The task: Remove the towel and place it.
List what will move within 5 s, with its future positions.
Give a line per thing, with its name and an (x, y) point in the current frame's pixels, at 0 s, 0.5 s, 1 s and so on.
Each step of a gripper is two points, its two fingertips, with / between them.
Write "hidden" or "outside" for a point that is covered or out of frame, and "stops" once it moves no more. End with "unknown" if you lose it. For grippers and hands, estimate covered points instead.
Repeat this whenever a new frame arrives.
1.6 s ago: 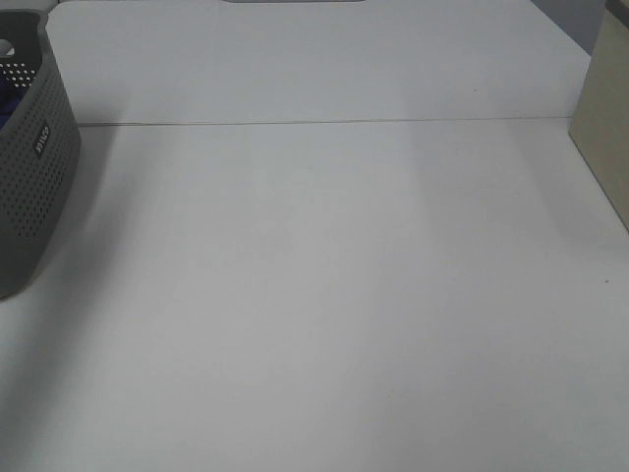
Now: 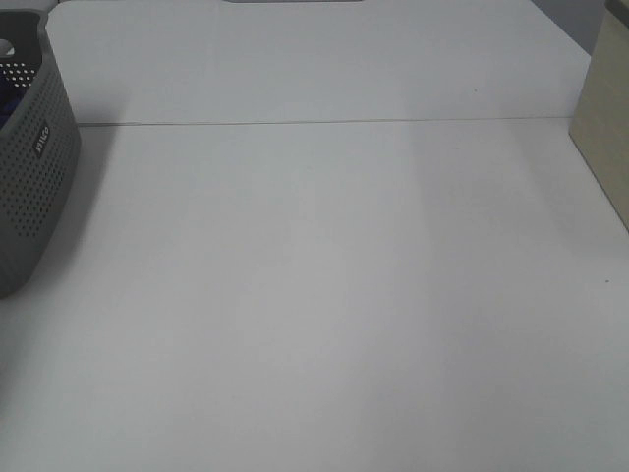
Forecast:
blue towel: (8, 102) (8, 102) (8, 102) (8, 101) (11, 86) (62, 54) (133, 68) (183, 81) (191, 86) stops
right gripper: outside outside outside outside outside outside outside (406, 165)/(442, 108) (319, 174)/(337, 128) (276, 173)/(299, 134) (275, 167)/(291, 141)

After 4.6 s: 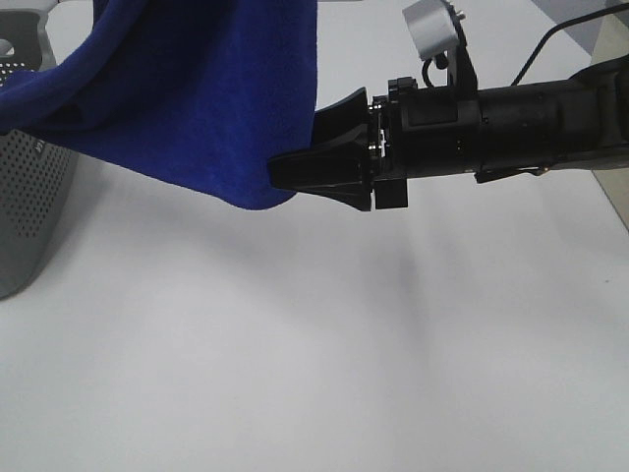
blue towel: (185, 87) (192, 87) (199, 88) (263, 90) (331, 98) (398, 108) (387, 82) (363, 83) (340, 70) (317, 53) (278, 41)
right gripper: (269, 172)/(293, 135) (277, 165)/(291, 142) (284, 158)/(288, 149) (362, 138)/(365, 131) outside outside outside outside outside outside outside

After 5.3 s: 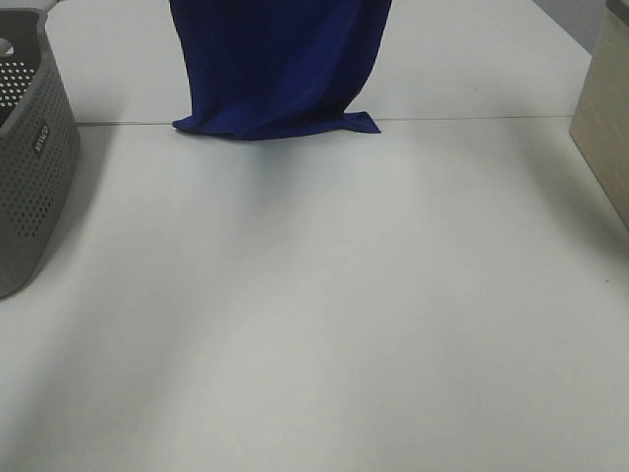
blue towel: (277, 49) (302, 65) (304, 98) (317, 159) (320, 240) (325, 302) (329, 339) (331, 341) (333, 342) (328, 342) (327, 339)
left gripper: outside outside outside (99, 117)/(109, 112) (72, 245)/(84, 238) outside outside outside outside outside outside
right gripper: outside outside outside (537, 147)/(547, 156) (555, 289)/(566, 298) outside outside outside outside outside outside

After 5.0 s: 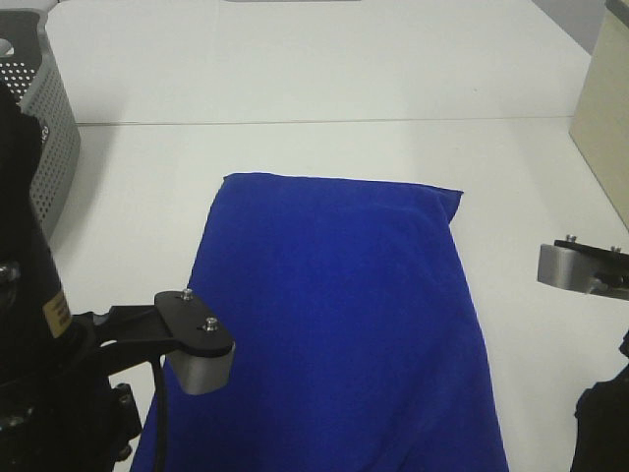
left gripper: outside outside (145, 301)/(174, 287) (153, 198)/(195, 193) (164, 157)/(210, 154) (177, 176)/(217, 171) (177, 191)/(216, 184) (182, 198)/(220, 190) (193, 197)/(230, 186) (225, 195)/(256, 186) (247, 195)/(253, 194)
right gripper: outside outside (568, 260)/(593, 279) (524, 153)/(561, 173) (486, 119)/(526, 138) (463, 162)/(499, 179) (458, 185)/(492, 202) (455, 189)/(489, 207) (447, 187)/(480, 203) (412, 187)/(440, 196) (418, 196)/(423, 192)

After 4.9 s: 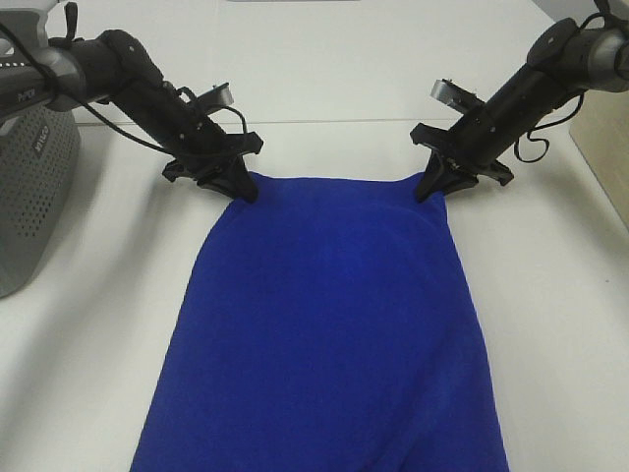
blue towel: (327, 339) (332, 329) (336, 318) (340, 308) (340, 304) (339, 299) (339, 295) (337, 299) (336, 300) (335, 305) (335, 306)
left gripper: (248, 199)/(254, 198) (245, 173)/(251, 172) (242, 148)/(248, 146) (240, 124)/(245, 121) (242, 112)/(247, 108) (245, 99)/(250, 96) (247, 92)/(252, 88) (247, 99)/(252, 95) (248, 103)/(253, 100) (245, 101)/(249, 96) (241, 105)/(246, 100)
right gripper: (418, 200)/(424, 196) (417, 169)/(423, 166) (417, 139)/(422, 137) (416, 110)/(420, 108) (411, 98)/(414, 95) (407, 86)/(408, 81) (402, 81)/(403, 74) (401, 91)/(402, 84) (402, 97)/(402, 91) (398, 98)/(398, 92) (400, 117)/(400, 111)

